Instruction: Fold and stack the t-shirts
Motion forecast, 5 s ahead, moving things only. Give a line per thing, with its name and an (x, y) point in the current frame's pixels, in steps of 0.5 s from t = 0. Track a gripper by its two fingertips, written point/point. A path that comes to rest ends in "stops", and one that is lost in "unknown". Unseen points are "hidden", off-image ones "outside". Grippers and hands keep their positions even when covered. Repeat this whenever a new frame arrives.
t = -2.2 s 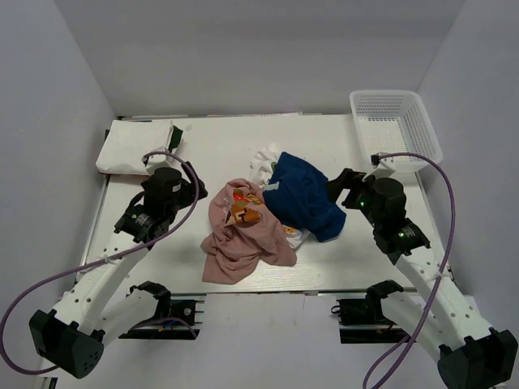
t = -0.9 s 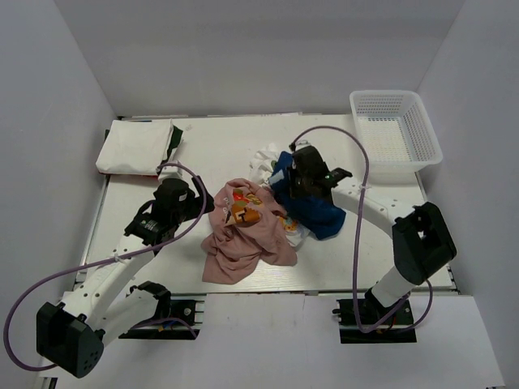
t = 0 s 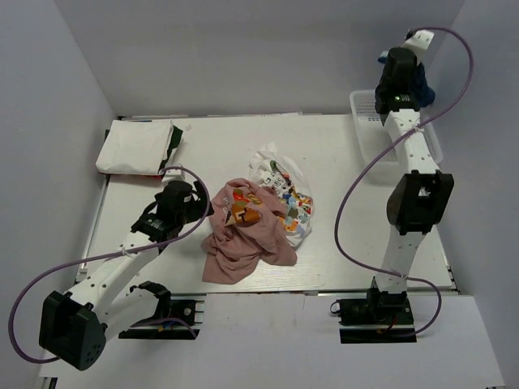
blue t-shirt: (405, 85) (386, 123) (383, 130) stops
white printed t-shirt: (283, 193) (283, 193) (282, 192) (282, 183) (305, 110) (328, 74) (320, 90) (264, 185) (261, 202) (261, 194) (320, 135)
pink t-shirt: (245, 233) (245, 233) (245, 232) (247, 228) (268, 190) (291, 167) (304, 164) (296, 185) stops
robot's right gripper: (401, 70)/(402, 71) (368, 116)/(393, 123) (276, 174)/(297, 169) (280, 181)/(280, 181) (309, 95)/(309, 95) (374, 38)/(374, 38) (329, 53)/(329, 53) (277, 188)/(295, 181) (246, 182)/(263, 165) (255, 190)/(255, 190) (309, 73)/(312, 73)

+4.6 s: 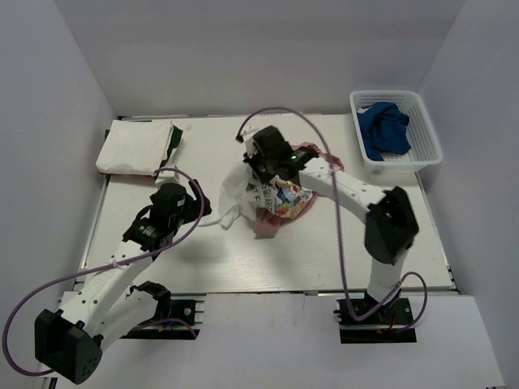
white printed t-shirt: (261, 190) (337, 119) (393, 92) (390, 123) (387, 128) stops
pink t-shirt: (296, 185) (296, 185) (296, 185) (296, 185) (296, 185) (295, 185) (291, 167) (276, 136) (267, 161) (264, 213) (262, 230)
robot's left gripper: (183, 209)/(208, 201) (183, 209)/(208, 201) (195, 212)/(220, 208) (221, 210)/(244, 208) (253, 217)/(271, 218) (258, 216)/(258, 216) (224, 177)/(224, 177) (160, 113)/(160, 113) (109, 80)/(109, 80) (181, 129)/(184, 129) (182, 150)/(207, 143)
robot's right gripper: (256, 174)/(256, 173) (339, 52)/(342, 51) (410, 62)/(413, 63) (375, 120)/(398, 126) (307, 125)/(327, 118) (301, 152)/(301, 152) (326, 116)/(326, 116) (362, 58)/(362, 58) (407, 58)/(407, 58) (311, 142)/(314, 141) (308, 169)/(331, 166)

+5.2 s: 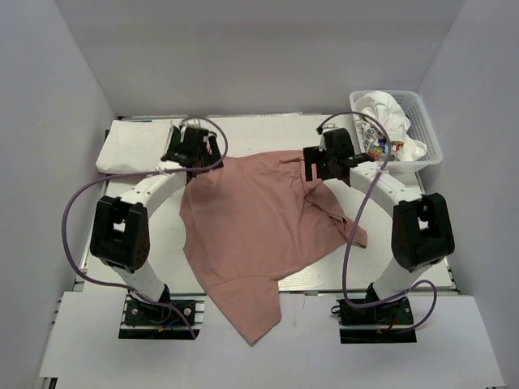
pink t-shirt: (260, 229) (256, 221) (257, 208) (257, 201) (258, 200) (258, 201) (258, 202) (258, 202) (268, 220) (266, 224) (263, 215)
robot's left gripper: (191, 169)/(216, 163) (190, 203)/(213, 196) (186, 189)/(208, 181) (186, 174)/(208, 169) (204, 208)/(227, 203) (192, 214)/(215, 206) (191, 195)/(215, 187) (197, 199)/(220, 192) (194, 219)/(217, 210) (199, 174)/(222, 164) (200, 173)/(221, 167)
robot's right gripper: (307, 175)/(330, 172) (310, 185)/(312, 185) (332, 154)/(333, 154) (322, 160)/(345, 155) (328, 200)/(352, 198) (365, 184)/(387, 194) (321, 182)/(344, 186) (305, 180)/(327, 183) (320, 221)/(343, 228) (314, 168)/(337, 174) (308, 172)/(330, 176)

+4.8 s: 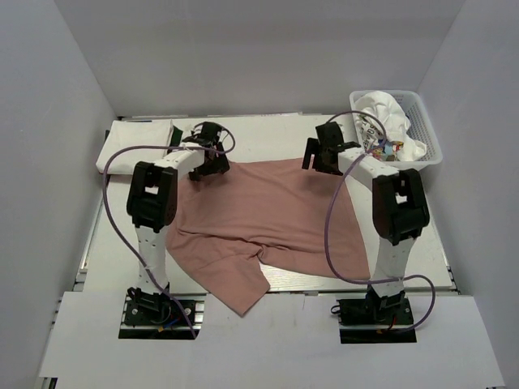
pink t-shirt: (265, 224) (260, 199) (260, 190) (261, 184) (261, 184) (261, 183) (262, 178) (262, 166) (261, 159) (261, 166) (261, 197)
robot's left gripper: (200, 179)/(222, 172) (206, 148)/(227, 143) (209, 137)/(230, 133) (186, 235)/(209, 223) (203, 278)/(213, 272) (214, 259)/(214, 259) (222, 231)/(222, 231) (213, 162)/(213, 162) (190, 154)/(209, 141) (197, 183)/(217, 172) (186, 234)/(207, 220)
robot's right gripper: (308, 168)/(330, 172) (310, 155)/(331, 160) (307, 140)/(328, 141) (325, 184)/(349, 191) (340, 206)/(363, 217) (344, 219)/(365, 230) (346, 221)/(346, 221) (343, 178)/(343, 178) (328, 151)/(348, 159) (307, 169)/(328, 174) (314, 216)/(337, 222)

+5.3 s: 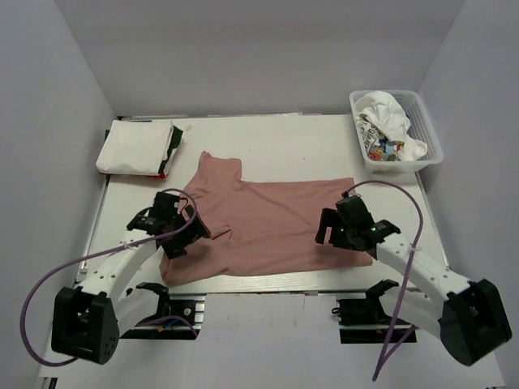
pink t-shirt: (261, 224) (268, 215) (271, 211) (271, 211) (270, 211) (267, 214) (263, 217) stops
robot's left gripper: (188, 251)/(209, 236) (216, 231)/(237, 219) (229, 174)/(250, 166) (195, 209)/(217, 196) (187, 242)/(207, 226) (174, 256)/(194, 238) (175, 216)/(196, 199) (205, 141)/(227, 134) (204, 145)/(216, 143) (211, 145)/(211, 145) (204, 160)/(204, 160)
robot's right gripper: (317, 238)/(341, 243) (311, 224)/(335, 229) (314, 207)/(338, 214) (262, 207)/(283, 196) (227, 211)/(243, 195) (247, 177)/(268, 169) (300, 171)/(324, 174) (329, 174)/(351, 181) (337, 174)/(358, 184) (343, 177)/(348, 180) (346, 182)/(346, 182)

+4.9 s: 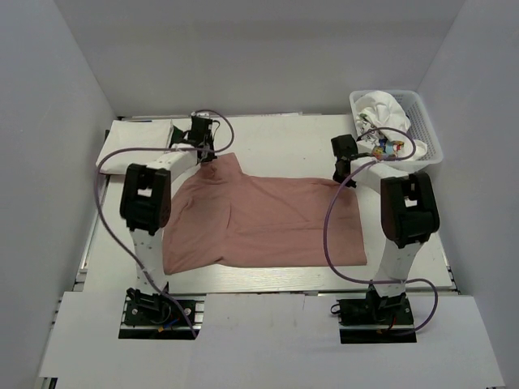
pink t-shirt: (261, 218) (261, 226) (261, 233) (261, 233) (261, 233) (261, 233) (261, 233) (262, 231) (273, 205) (279, 194) (279, 194)
robot's left gripper: (207, 157)/(207, 157) (195, 177)/(195, 177) (187, 230)/(187, 230) (183, 235)/(203, 219) (207, 222)/(229, 213) (226, 251)/(248, 249) (212, 233)/(238, 228) (200, 228)/(223, 217) (251, 141)/(268, 132) (271, 136)/(287, 130) (251, 131)/(274, 130)
robot's right gripper: (346, 182)/(346, 182) (352, 191)/(352, 191) (357, 209)/(358, 209) (343, 202)/(367, 213) (319, 206)/(342, 211) (323, 205)/(346, 211) (321, 205)/(345, 209) (319, 211)/(342, 218) (288, 252)/(310, 249) (279, 277)/(295, 264) (289, 250)/(311, 244)

